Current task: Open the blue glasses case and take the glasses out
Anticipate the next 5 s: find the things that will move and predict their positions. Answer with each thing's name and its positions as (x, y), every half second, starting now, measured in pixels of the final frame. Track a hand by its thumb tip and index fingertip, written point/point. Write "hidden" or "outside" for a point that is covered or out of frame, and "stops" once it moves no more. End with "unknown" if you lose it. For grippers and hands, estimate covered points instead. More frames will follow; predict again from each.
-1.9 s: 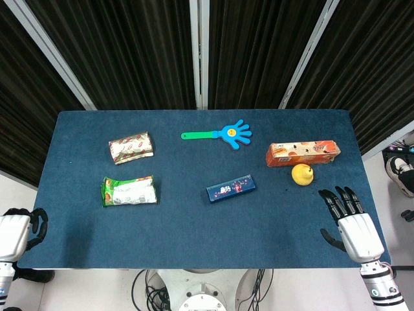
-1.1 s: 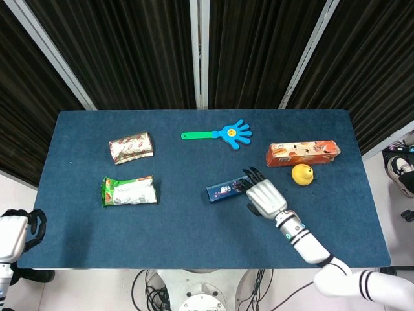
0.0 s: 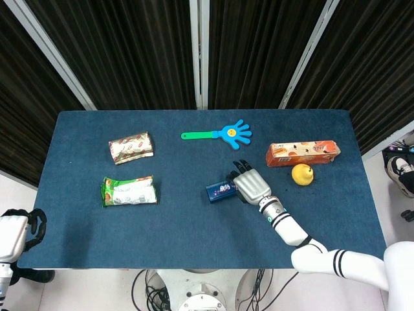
blue glasses case: (230, 187) (226, 187) (223, 183) (223, 183) (223, 183) (223, 183) (229, 187) (229, 201) (224, 209) (225, 210) (229, 216)
thin-framed glasses: hidden (225, 191) (225, 191) (225, 191) (225, 191) (225, 191) (225, 195) (218, 200) (214, 204) (215, 204) (220, 207)
right robot hand: (237, 193)/(228, 178) (228, 184)/(220, 173) (215, 185)/(202, 167) (229, 199)/(213, 181) (247, 192)/(234, 175) (251, 195)/(238, 179) (250, 211)/(235, 196) (229, 228)/(211, 215) (212, 220)/(194, 206) (209, 198)/(193, 184) (226, 197)/(212, 181)

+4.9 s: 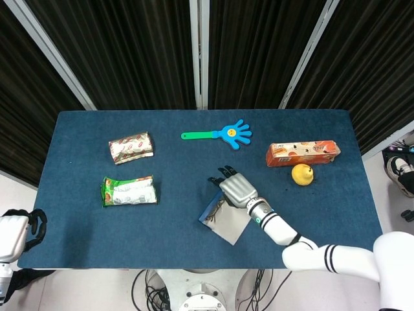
blue glasses case: (228, 214) (232, 220) (232, 220) (232, 220) (232, 219) (228, 209) (223, 191) (221, 187) stops
thin-framed glasses: (219, 206) (224, 209) (224, 209) (224, 209) (224, 209) (220, 201) (217, 184) (219, 186) (224, 203) (225, 207) (224, 208)
right robot hand: (223, 196)/(209, 179) (233, 203)/(219, 185) (228, 207)/(216, 192) (227, 206)/(217, 196) (227, 206)/(219, 197) (222, 196)/(215, 188) (220, 180)/(213, 171) (218, 177)/(212, 168) (218, 173)/(212, 164) (221, 188)/(213, 177) (224, 202)/(217, 191)

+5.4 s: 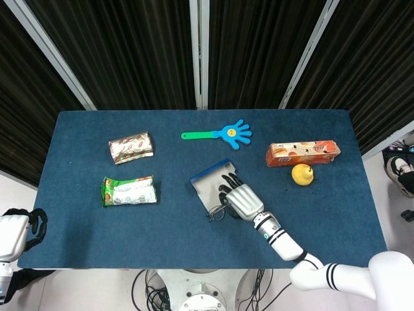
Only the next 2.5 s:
thin-framed glasses: (224, 208) (224, 208) (219, 213) (204, 223) (193, 228) (193, 228)
right robot hand: (226, 208)/(221, 198) (224, 207)/(220, 200) (218, 211)/(214, 204) (205, 221)/(194, 211) (221, 218)/(201, 197) (293, 215)/(285, 184)

